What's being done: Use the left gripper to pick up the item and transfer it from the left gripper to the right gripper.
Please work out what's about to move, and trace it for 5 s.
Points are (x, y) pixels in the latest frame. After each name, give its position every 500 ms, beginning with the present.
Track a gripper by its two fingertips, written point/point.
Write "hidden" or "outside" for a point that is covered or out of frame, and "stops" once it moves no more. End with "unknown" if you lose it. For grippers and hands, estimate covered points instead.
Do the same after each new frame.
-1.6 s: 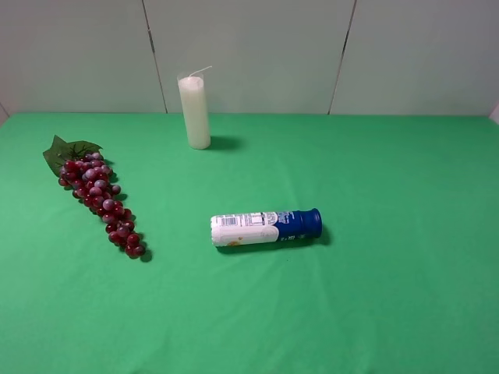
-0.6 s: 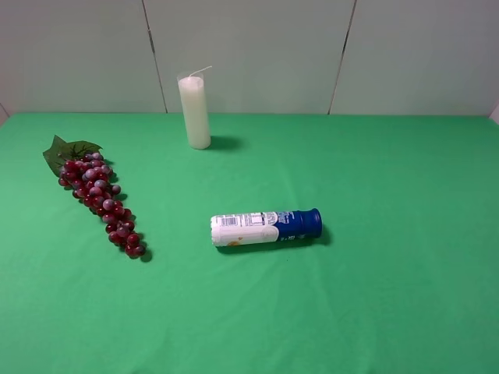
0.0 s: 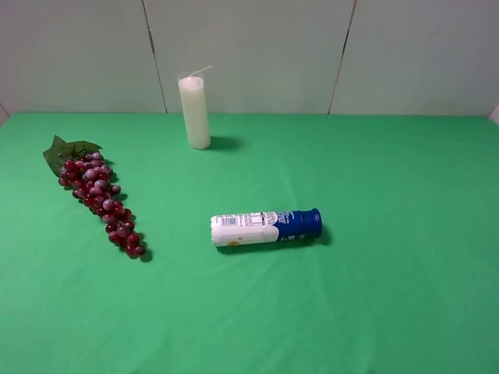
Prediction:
left gripper: outside outside (0, 249)/(28, 222) (30, 249)/(102, 227) (75, 247)/(145, 228) (95, 246)/(160, 228) (101, 249)/(162, 231) (114, 246)/(148, 235) (125, 242)/(136, 237) (120, 234)/(132, 230) (94, 208)/(109, 203)

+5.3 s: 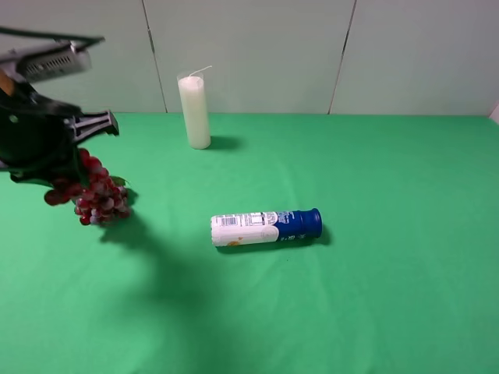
bunch of red grapes: (94, 192) (95, 156) (101, 130) (124, 135) (146, 139) (199, 152) (244, 142) (256, 129) (253, 129) (252, 131) (258, 125)
left gripper: (69, 189)/(86, 184) (62, 135)/(75, 126) (64, 95)/(72, 84) (89, 100)/(98, 89) (115, 105)/(123, 94) (178, 109)/(186, 97) (227, 99)/(236, 87) (240, 91)/(249, 78) (243, 87)/(252, 74) (247, 85)/(256, 72) (250, 83)/(258, 69)
right gripper: outside outside outside outside outside outside (493, 173)/(497, 132) (445, 152)/(478, 114) (370, 152)/(420, 112) (302, 183)/(340, 139) (264, 183)/(300, 145)

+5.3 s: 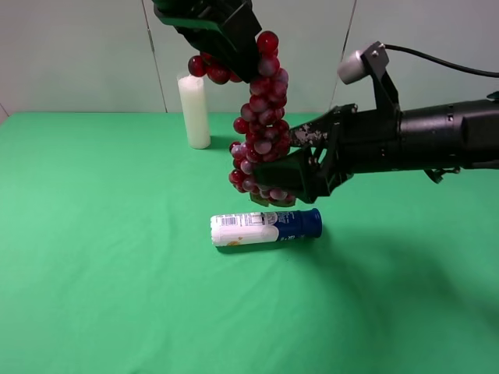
bunch of red grapes: (259, 123) (252, 125) (245, 127) (238, 131) (239, 136) (239, 141) (238, 146) (236, 149) stops
left gripper: (250, 83)/(259, 69) (250, 82)/(259, 69) (247, 81)/(257, 69) (249, 81)/(258, 69) (261, 85)/(255, 64) (242, 71)/(227, 47) (193, 41)/(177, 18) (131, 18)/(115, 0) (80, 11)/(66, 0) outside outside
right gripper: (254, 173)/(287, 138) (222, 189)/(255, 148) (200, 197)/(236, 154) (215, 182)/(229, 163) stops

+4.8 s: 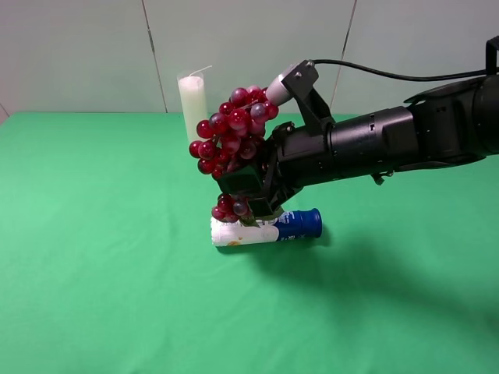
bunch of red grapes: (235, 149) (235, 148) (241, 149) (248, 150) (263, 149) (291, 144) (327, 131) (374, 120) (421, 136) (406, 154) (393, 194)
right gripper: (218, 183)/(231, 165) (218, 183)/(231, 165) (222, 182)/(236, 165) (228, 180)/(243, 165) (241, 172)/(257, 159) (265, 156)/(282, 147) (302, 139)/(320, 131) (348, 126)/(366, 120) (393, 139)/(411, 134) (379, 156)/(396, 153) (370, 194)/(387, 190)

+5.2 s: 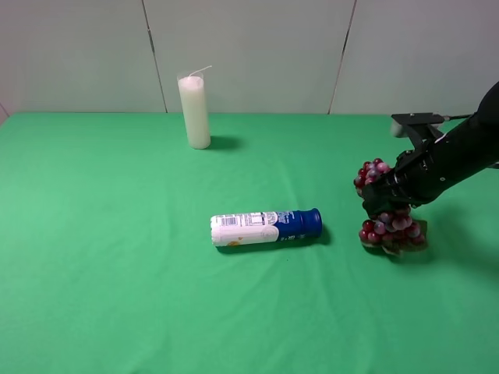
bunch of red grapes: (388, 210) (405, 221) stops
right gripper: (366, 209)/(383, 205) (385, 222)/(402, 217) (372, 227)/(429, 217) (379, 215)/(438, 206) (412, 190)/(469, 180) (448, 180)/(497, 170) outside outside outside outside outside

